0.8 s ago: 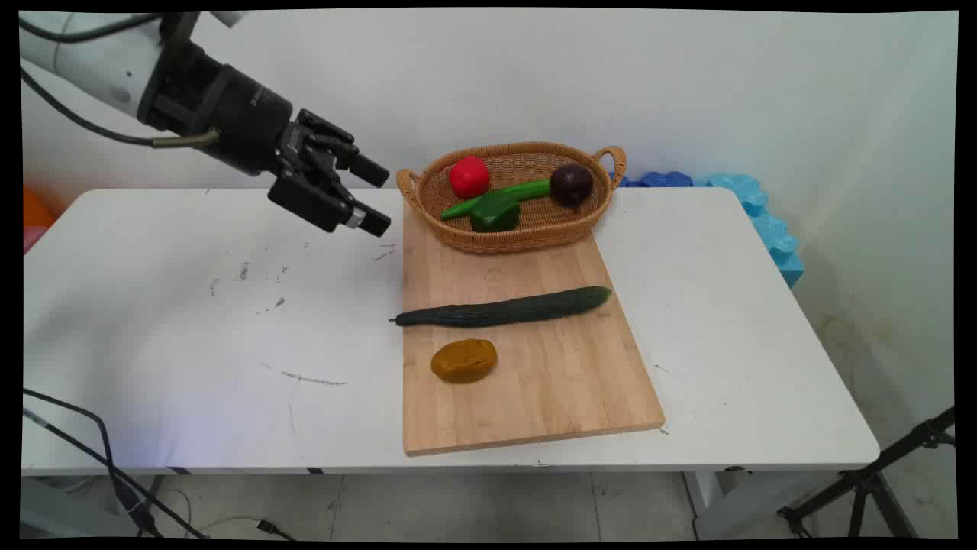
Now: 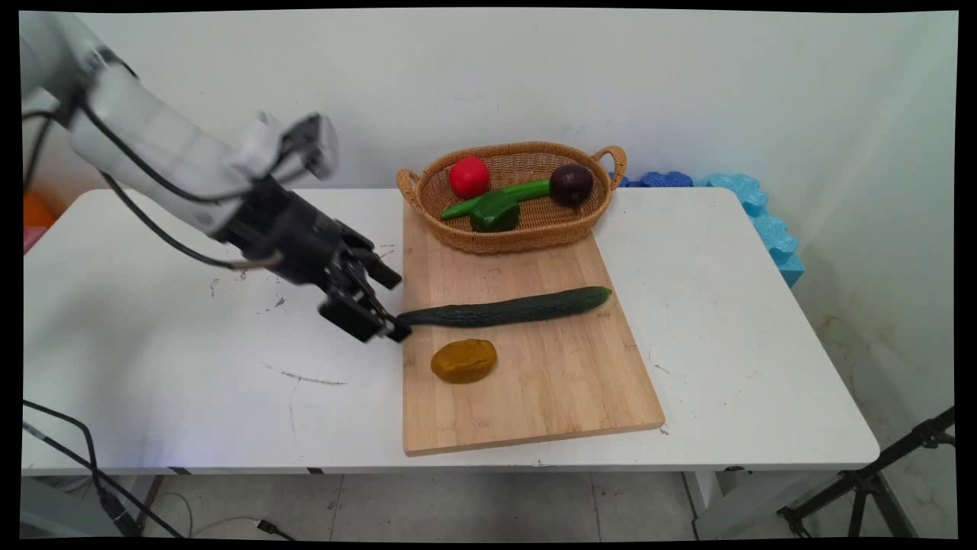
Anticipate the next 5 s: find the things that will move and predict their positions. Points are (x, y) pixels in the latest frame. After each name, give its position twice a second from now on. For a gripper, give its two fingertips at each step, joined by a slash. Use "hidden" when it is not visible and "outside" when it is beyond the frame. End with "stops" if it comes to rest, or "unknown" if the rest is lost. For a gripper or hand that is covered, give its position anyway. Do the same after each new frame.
brown potato: (464, 361) (464, 361) (464, 361) (464, 361) (467, 362) (469, 338) (467, 302) (458, 248) (450, 193) (449, 182) (450, 185)
robot gripper: (405, 335)/(397, 283) (431, 354)/(418, 302) (456, 373)/(440, 322) (463, 377)/(447, 329) (469, 374)/(459, 345) (468, 350)/(459, 320) (465, 313)/(457, 284) (458, 255)/(452, 233) (452, 197)/(447, 183) (455, 184)/(450, 171) (461, 186)/(455, 173)

